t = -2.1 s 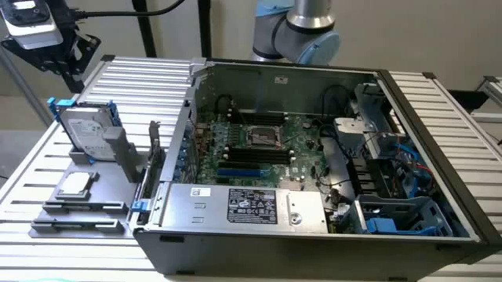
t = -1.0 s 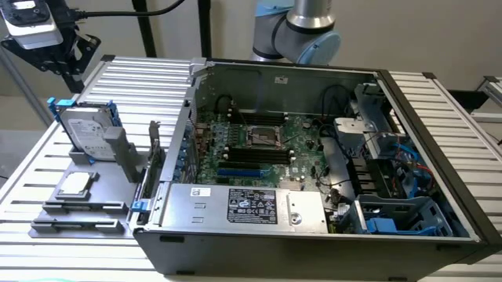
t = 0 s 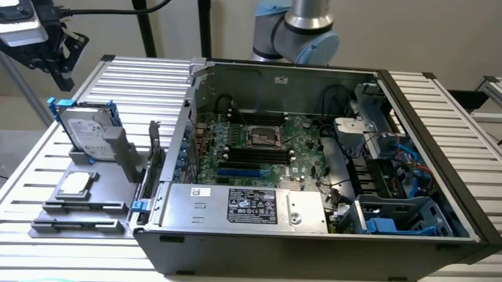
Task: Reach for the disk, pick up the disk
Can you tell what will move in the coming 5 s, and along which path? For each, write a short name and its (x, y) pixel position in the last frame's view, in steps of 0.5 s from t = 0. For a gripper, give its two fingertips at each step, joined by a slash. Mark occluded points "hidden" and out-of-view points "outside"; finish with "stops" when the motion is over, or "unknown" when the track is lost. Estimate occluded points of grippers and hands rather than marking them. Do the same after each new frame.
black robot gripper: (65, 89)/(70, 89) (58, 87)/(62, 87) (53, 86)/(58, 85) stops

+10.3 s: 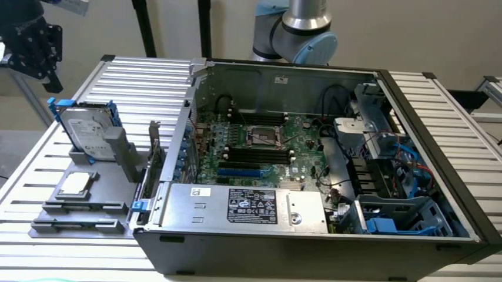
black robot gripper: (55, 92)/(59, 90) (56, 92)/(60, 90) (57, 91)/(61, 89) (58, 91)/(62, 88) (56, 94)/(64, 85) (54, 97)/(66, 83) (53, 102)/(69, 84) (56, 107)/(71, 89) (58, 111)/(73, 92) (60, 115)/(75, 96) (63, 119)/(77, 100)

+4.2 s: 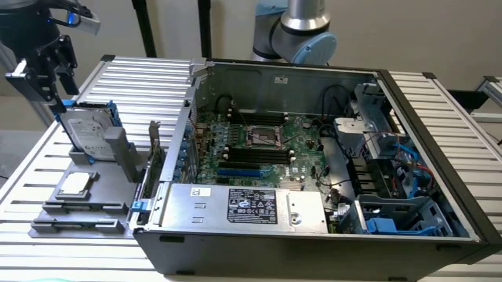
black robot gripper: (59, 113)/(74, 93) (61, 117)/(76, 98) (63, 120)/(77, 102) (65, 123)/(79, 105) (66, 125)/(80, 107) (67, 125)/(81, 107) (67, 125)/(81, 107) (68, 125)/(80, 109) (69, 124)/(78, 111) (70, 123)/(76, 114) (69, 124)/(76, 115)

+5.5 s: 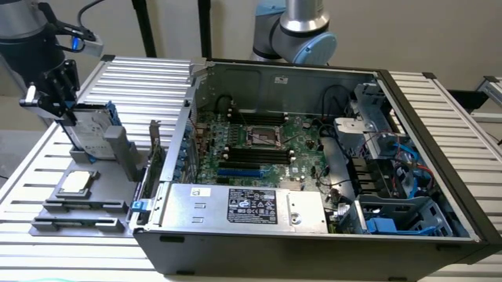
hard disk in blue caddy: (93, 132) (93, 132) (93, 132) (93, 132) (93, 132) (93, 132) (93, 131) (90, 124) (88, 117) (85, 108) (83, 98)
black robot gripper: (69, 125)/(75, 117) (69, 125)/(75, 117) (68, 126)/(74, 118) (68, 126)/(74, 118) (68, 126)/(74, 118) (68, 125)/(74, 117) (67, 124)/(73, 115) (63, 116)/(69, 108) (58, 108)/(65, 99) (53, 98)/(60, 89) (50, 87)/(57, 79)

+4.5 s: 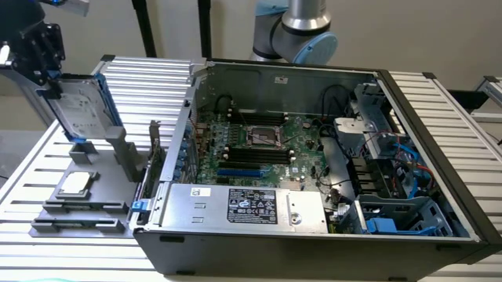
hard disk in blue caddy: (85, 108) (83, 98) (84, 87) (89, 77) (97, 65) (105, 54) (115, 45) (128, 42) (144, 42) (159, 43) (175, 44)
black robot gripper: (53, 98)/(60, 89) (50, 87)/(57, 79) (51, 76)/(57, 67) (56, 64)/(63, 56) (65, 51)/(71, 43) (74, 39)/(80, 30) (85, 28)/(90, 20) (99, 25)/(104, 16) (116, 26)/(120, 17) (132, 26)/(135, 18) (149, 27)/(151, 18)

